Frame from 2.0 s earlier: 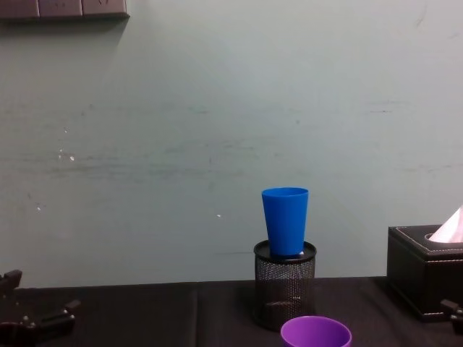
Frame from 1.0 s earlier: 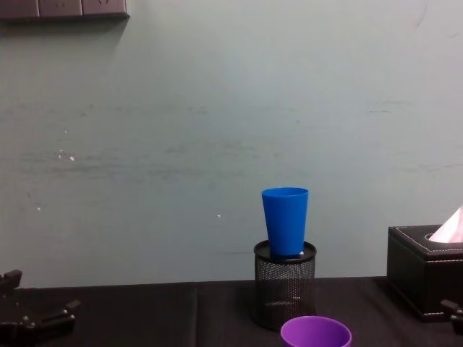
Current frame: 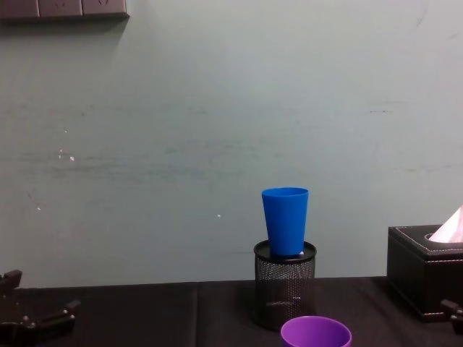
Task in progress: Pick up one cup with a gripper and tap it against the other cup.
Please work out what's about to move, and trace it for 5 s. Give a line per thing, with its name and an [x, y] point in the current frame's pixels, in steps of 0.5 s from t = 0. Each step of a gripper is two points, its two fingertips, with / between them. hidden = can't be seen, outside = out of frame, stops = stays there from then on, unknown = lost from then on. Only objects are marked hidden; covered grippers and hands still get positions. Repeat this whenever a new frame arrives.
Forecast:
robot's right gripper: [446, 308]/outside [446, 308]/outside [443, 298]/outside [436, 285]/outside [419, 342]/[447, 298] outside/[392, 331] outside/[349, 336] outside/[321, 326] outside/[313, 325] outside/[310, 328] outside/[309, 329]

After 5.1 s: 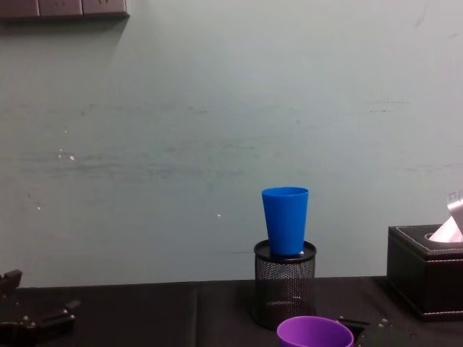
purple plastic cup: [315, 344] [315, 344] [315, 344] [315, 344] [315, 342] [311, 324] [310, 282] [310, 258] [307, 250] stops
robot's right gripper: outside/[309, 329] outside/[309, 329] outside/[309, 329] outside/[309, 329] outside/[309, 329] [288, 329]/[305, 300] [288, 265]/[302, 242] [288, 245]/[301, 224] [285, 235]/[299, 215] stops

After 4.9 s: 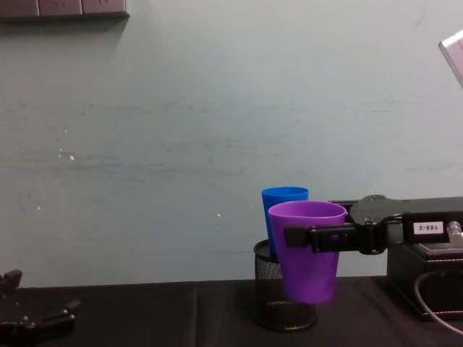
purple plastic cup: [307, 250] [307, 250] [307, 250] [307, 250] [307, 250] [307, 250] [307, 251] [307, 253] [305, 244] [298, 235] [293, 228]
robot's right gripper: [285, 236]/[299, 216] [285, 236]/[299, 216] [285, 236]/[299, 216] [285, 236]/[299, 216] [285, 236]/[299, 216] [285, 236]/[299, 216] [285, 236]/[299, 216] [287, 241]/[301, 222] [288, 232]/[303, 214] [278, 220]/[294, 205] [273, 216]/[290, 203]

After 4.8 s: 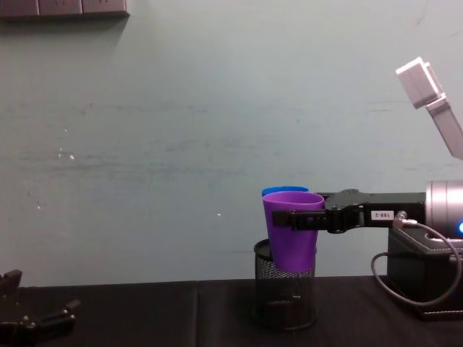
purple plastic cup: [293, 230] [292, 225] [291, 220] [290, 215] stops
robot's right gripper: [274, 217]/[290, 203] [274, 211]/[291, 199] [274, 201]/[293, 190] [270, 201]/[290, 190] stops

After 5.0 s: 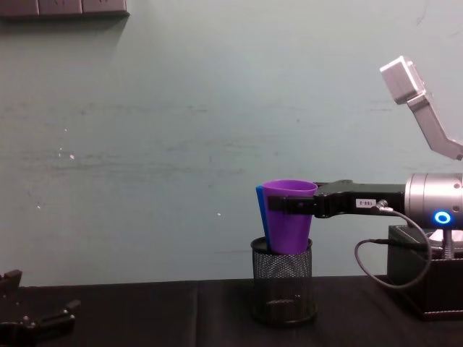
purple plastic cup: [289, 215] [292, 233] [299, 242] [309, 280] [313, 313] [315, 337] [315, 342] stops
robot's right gripper: [270, 201]/[290, 191] [272, 218]/[292, 205] [278, 228]/[297, 213] [285, 260]/[303, 241] [293, 322]/[309, 293] outside/[306, 318] outside/[308, 326] outside/[309, 323] [289, 334]/[313, 291] [361, 276]/[409, 249] [391, 301]/[444, 277]

